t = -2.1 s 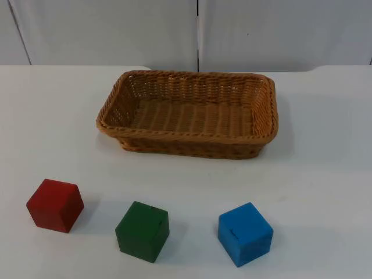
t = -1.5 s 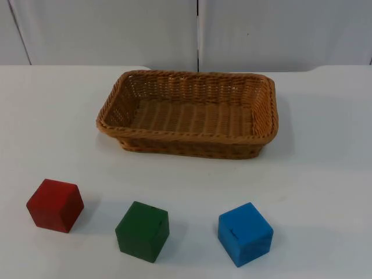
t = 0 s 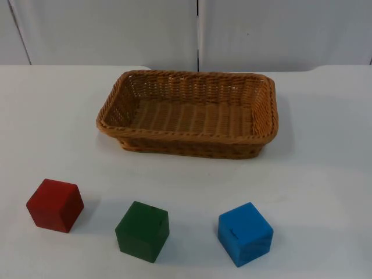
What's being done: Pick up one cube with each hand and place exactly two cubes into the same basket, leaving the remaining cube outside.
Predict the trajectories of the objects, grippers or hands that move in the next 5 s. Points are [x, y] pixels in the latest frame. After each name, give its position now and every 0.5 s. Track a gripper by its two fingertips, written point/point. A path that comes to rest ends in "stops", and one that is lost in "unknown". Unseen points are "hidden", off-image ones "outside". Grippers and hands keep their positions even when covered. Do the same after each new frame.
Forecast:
red cube: [55, 206] [55, 206] [55, 206] [55, 206] [55, 206] [55, 206] [55, 206] [55, 206] [55, 206] [53, 205] [48, 203]
robot's left gripper: outside outside outside outside outside/[31, 122] [3, 153]/[58, 157] [18, 172]/[70, 177] [23, 181]/[73, 187] [27, 189]/[76, 195] [30, 206]/[78, 213] [36, 208]/[72, 213]
robot's right gripper: outside outside outside outside [317, 100]/[355, 63] [271, 172]/[296, 125] [243, 167]/[286, 137] [223, 198]/[274, 173] [215, 222]/[265, 200] [216, 247]/[265, 224] [228, 242]/[253, 230]

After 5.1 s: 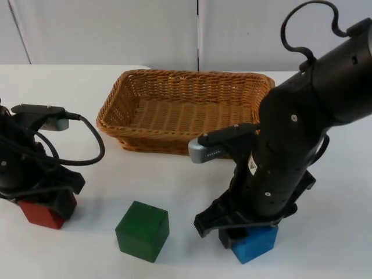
red cube: [47, 203] [42, 180] [29, 132] [21, 110] [22, 108] [23, 106] [27, 100] [51, 79] [90, 74] [108, 76] [127, 79]
blue cube: [249, 231] [255, 195] [271, 134] [282, 98] [281, 96] [281, 92] [289, 75] [312, 50] [278, 44] [250, 55] [243, 68]
robot's left gripper: [41, 208]/[67, 212] [38, 189]/[65, 192] [22, 137]/[52, 139] [11, 114]/[43, 116] [14, 117]/[45, 118] [16, 115]/[48, 115] [18, 114]/[50, 114] [47, 86]/[76, 83] [88, 81]/[114, 81] [102, 81]/[126, 82] [127, 80]/[149, 81]
robot's right gripper: [227, 242]/[253, 230] [228, 206]/[255, 194] [240, 134]/[271, 124] [249, 103]/[281, 93] [250, 103]/[282, 93] [245, 97]/[277, 87] [257, 82]/[288, 73] [289, 52]/[320, 45] [248, 47]/[275, 38] [229, 66]/[251, 61] [222, 72]/[243, 69]

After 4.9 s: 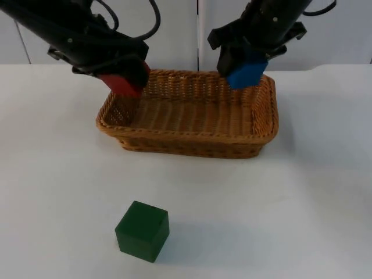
red cube: [124, 75] [142, 93] [149, 110] [151, 112] [156, 113] stops
blue cube: [245, 67] [235, 71] [233, 84] [233, 92] [230, 108] stops
robot's left gripper: [122, 79]/[144, 80] [141, 96]/[161, 97] [145, 111]/[164, 113] [145, 112]/[164, 114] [144, 112]/[171, 114] [146, 71]/[174, 73] outside outside outside [100, 1]/[138, 3] outside
robot's right gripper: [224, 70]/[245, 68] [216, 74]/[236, 72] [215, 85]/[235, 83] [217, 98]/[237, 95] [216, 101]/[239, 96] [219, 44]/[244, 40] outside outside outside [284, 3]/outside outside

